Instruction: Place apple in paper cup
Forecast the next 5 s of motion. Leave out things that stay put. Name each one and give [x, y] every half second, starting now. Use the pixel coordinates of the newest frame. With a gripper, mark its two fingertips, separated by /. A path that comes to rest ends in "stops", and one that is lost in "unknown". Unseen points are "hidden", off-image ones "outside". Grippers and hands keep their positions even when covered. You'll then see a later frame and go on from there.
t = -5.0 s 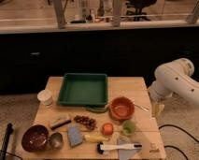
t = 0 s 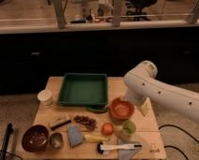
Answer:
robot's right gripper: [144, 116]/[123, 102] [141, 116]/[119, 103] [137, 117]/[116, 104] [132, 118]/[110, 106] [127, 120]/[105, 109] [121, 122]/[99, 112] [117, 123]/[95, 113] [113, 124]/[91, 115] [112, 124]/[91, 116] [112, 124]/[90, 117] [112, 127]/[92, 117]

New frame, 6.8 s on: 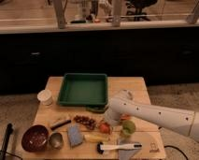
red apple: [105, 127] [106, 125] [103, 123] [99, 120] [96, 117] [93, 114] [90, 111] [87, 110] [83, 110] [79, 109] [75, 109]
robot's right gripper: [109, 132]/[103, 127] [107, 127]/[106, 126] [105, 123]/[104, 123] [104, 121]/[103, 120] [100, 116]/[99, 115] [94, 110]/[92, 110] [91, 111]/[90, 111] [86, 111]/[85, 110] [78, 111]/[77, 110] [75, 110]/[74, 110] [72, 110]/[70, 109]

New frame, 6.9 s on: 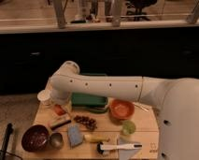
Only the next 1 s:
red apple: [60, 109] [57, 110] [55, 109]
robot's right gripper: [57, 110]/[56, 109] [54, 111]/[53, 110] [52, 110]/[51, 109]

